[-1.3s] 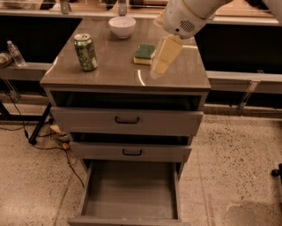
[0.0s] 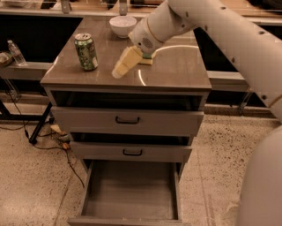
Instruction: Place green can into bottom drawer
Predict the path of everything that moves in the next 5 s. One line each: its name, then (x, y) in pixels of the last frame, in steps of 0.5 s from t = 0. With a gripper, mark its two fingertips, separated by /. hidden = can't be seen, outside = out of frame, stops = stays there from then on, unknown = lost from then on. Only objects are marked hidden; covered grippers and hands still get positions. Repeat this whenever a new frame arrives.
green soda can: (85, 53) (85, 53) (85, 53) (85, 53) (80, 53) (77, 52) (83, 47) (106, 57) (123, 71) (132, 90) (140, 109)
robot gripper: (115, 76)/(120, 59) (99, 73)/(105, 55) (84, 70)/(91, 51) (77, 68)/(85, 49) (72, 62)/(79, 47) (71, 54)/(77, 44) (77, 49)/(82, 40) (102, 61)/(105, 50) (119, 75)/(123, 63) (129, 95)/(132, 81) (139, 115)/(140, 99)

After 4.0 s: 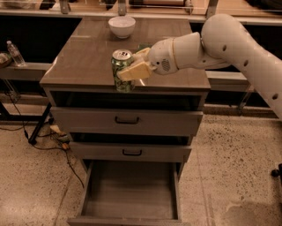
green soda can: (123, 71) (132, 90) (140, 109) (146, 121) (144, 134) (142, 153) (142, 172) (140, 177) (133, 193) (132, 196) (132, 197)
robot gripper: (119, 75)/(123, 63) (129, 95)/(132, 81) (139, 115)/(140, 99) (145, 128)/(146, 110) (143, 141)/(144, 123) (141, 160)/(142, 142) (141, 178)/(142, 161) (139, 184)/(139, 167) (132, 200)/(132, 184) (131, 203)/(132, 187) (130, 205)/(133, 189)

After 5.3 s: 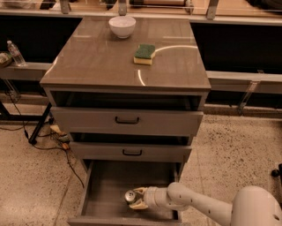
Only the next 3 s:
robot gripper: (130, 206)/(133, 190) (130, 206)/(133, 190) (130, 206)/(134, 188) (130, 207)/(136, 184) (132, 214)/(143, 179) (137, 210)/(149, 175) (146, 205)/(158, 170)

